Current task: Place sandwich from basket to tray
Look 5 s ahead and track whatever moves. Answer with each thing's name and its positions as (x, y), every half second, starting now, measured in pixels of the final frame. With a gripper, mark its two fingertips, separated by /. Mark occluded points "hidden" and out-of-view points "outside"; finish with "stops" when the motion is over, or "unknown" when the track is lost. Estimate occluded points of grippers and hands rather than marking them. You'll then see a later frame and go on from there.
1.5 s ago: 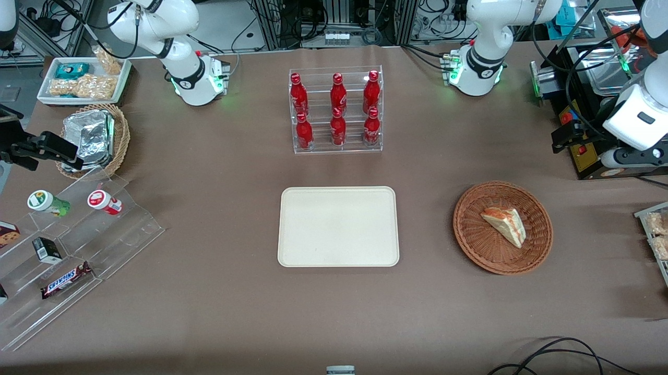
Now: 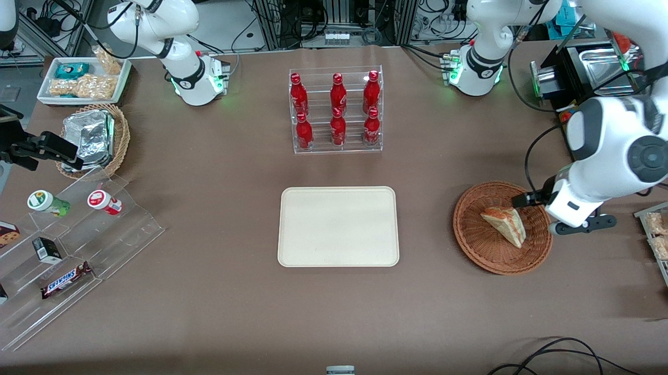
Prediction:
triangular sandwich: (505, 225) (505, 225) (505, 225) (495, 226) (444, 233) (392, 239) (348, 232) (335, 227) stops
gripper: (517, 204)/(550, 198) (514, 225)/(534, 204) (506, 233)/(514, 210) (509, 220)/(511, 214) (467, 221)/(470, 217) (394, 229)/(398, 227) (348, 221)/(352, 220) (335, 217)/(339, 216) (323, 221)/(341, 215) (343, 203)/(373, 190) (415, 214)/(443, 195)

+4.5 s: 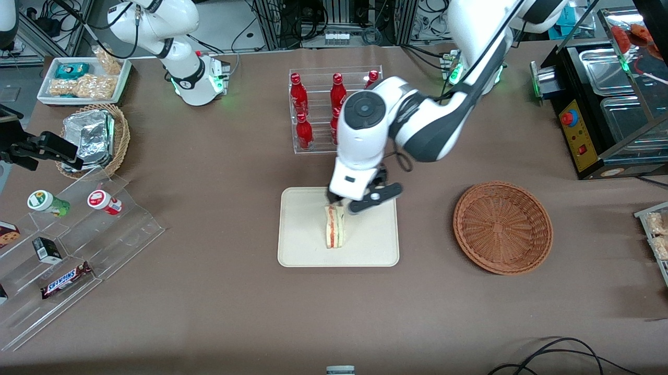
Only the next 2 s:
gripper: (340, 204)/(370, 191) (413, 214)/(441, 195) (467, 195)/(498, 180) (511, 168)/(548, 162) (541, 162)/(584, 166)

